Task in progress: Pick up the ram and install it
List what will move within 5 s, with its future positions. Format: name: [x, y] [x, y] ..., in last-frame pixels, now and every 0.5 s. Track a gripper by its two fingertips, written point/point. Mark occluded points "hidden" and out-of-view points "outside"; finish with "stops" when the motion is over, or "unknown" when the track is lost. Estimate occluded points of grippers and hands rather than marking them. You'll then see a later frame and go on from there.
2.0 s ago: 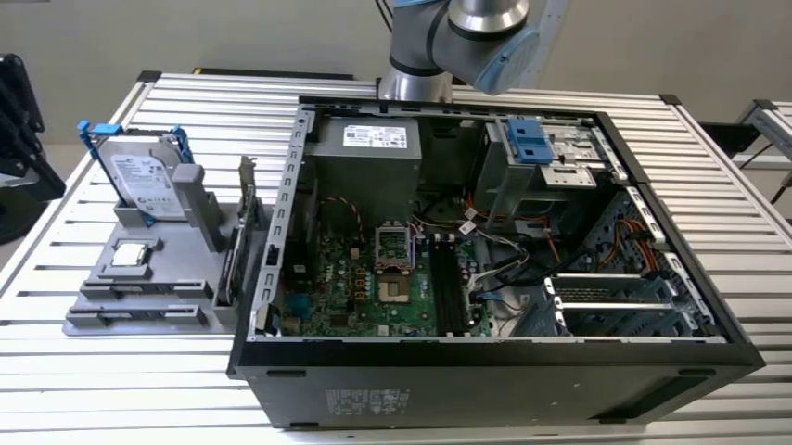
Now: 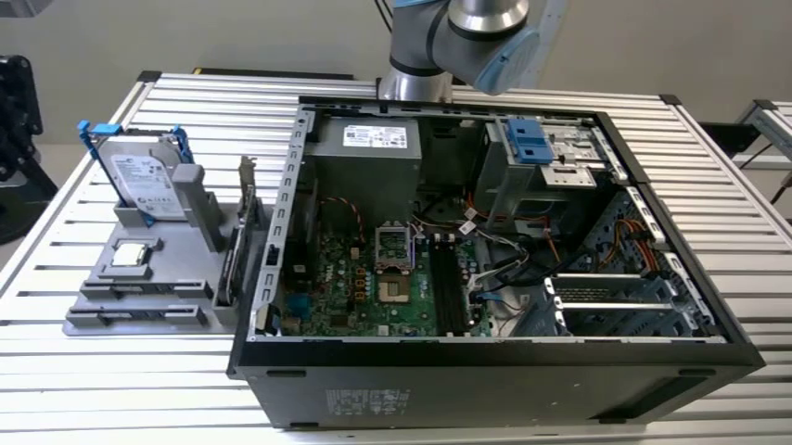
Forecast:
gripper: [41, 197]/[41, 197] [38, 198]/[38, 198] [37, 198]/[37, 198] [37, 198]/[37, 198] [37, 198]/[37, 198] [40, 201]/[40, 201] [42, 204]/[42, 204] [43, 205]/[43, 205] [10, 231]/[56, 165] stops

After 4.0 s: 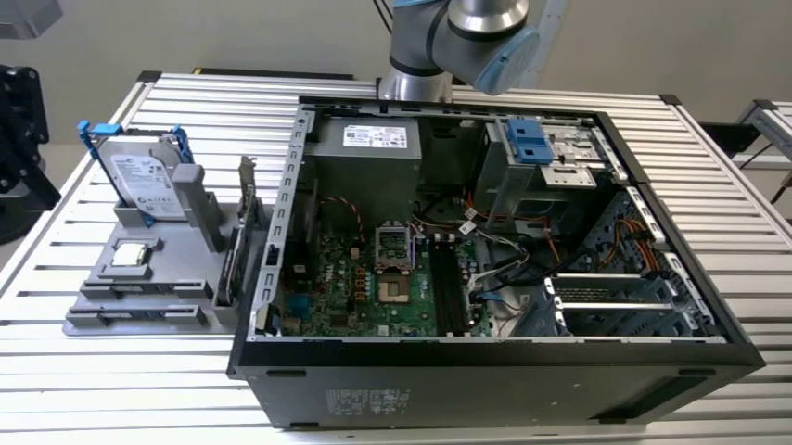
gripper: [10, 231]/[56, 165] [5, 235]/[58, 160] [5, 235]/[58, 160] [7, 236]/[59, 162] [8, 238]/[60, 163] [12, 241]/[63, 167] [17, 246]/[66, 172] [20, 249]/[69, 175] [23, 252]/[71, 178] [26, 255]/[73, 181] [28, 257]/[75, 183]

